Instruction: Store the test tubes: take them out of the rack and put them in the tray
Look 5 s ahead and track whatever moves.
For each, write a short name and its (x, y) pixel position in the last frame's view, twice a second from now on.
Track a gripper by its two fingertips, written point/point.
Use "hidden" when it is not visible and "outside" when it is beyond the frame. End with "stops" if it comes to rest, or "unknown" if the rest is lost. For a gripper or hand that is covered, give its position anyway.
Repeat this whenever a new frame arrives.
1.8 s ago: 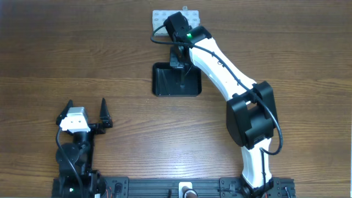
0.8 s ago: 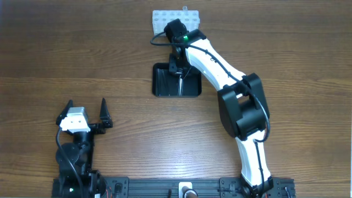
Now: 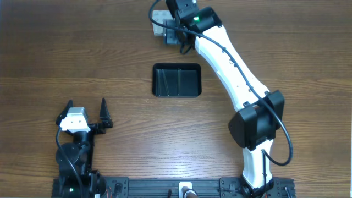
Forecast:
right gripper: (174, 46)/(186, 47) (178, 16)/(191, 18) (178, 14)/(190, 14) (179, 13)/(190, 13) (180, 12)/(189, 12) (183, 12)/(187, 12) (183, 12)/(187, 12) (183, 11)/(187, 11) (183, 9)/(188, 9) (184, 14)/(188, 14) (183, 34)/(188, 34)

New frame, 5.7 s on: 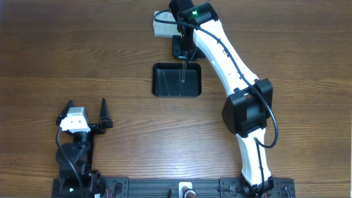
clear test tube: (184, 71) (185, 80) (185, 81) (185, 82) (185, 82) (195, 82) stops
right gripper: (183, 62)/(187, 63) (183, 69)/(188, 70) (183, 71)/(187, 71) (183, 71)/(187, 72) (183, 72)/(187, 73) (181, 69)/(192, 69) (197, 67)/(215, 67) (208, 75)/(232, 75) (220, 83)/(250, 83) (232, 91)/(268, 91) (242, 95)/(278, 97)

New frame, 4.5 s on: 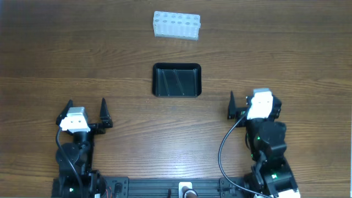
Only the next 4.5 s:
right gripper: (232, 91)/(268, 91) (242, 95)/(278, 97) (253, 98)/(287, 104) (250, 99)/(284, 103) (246, 99)/(280, 101) stops

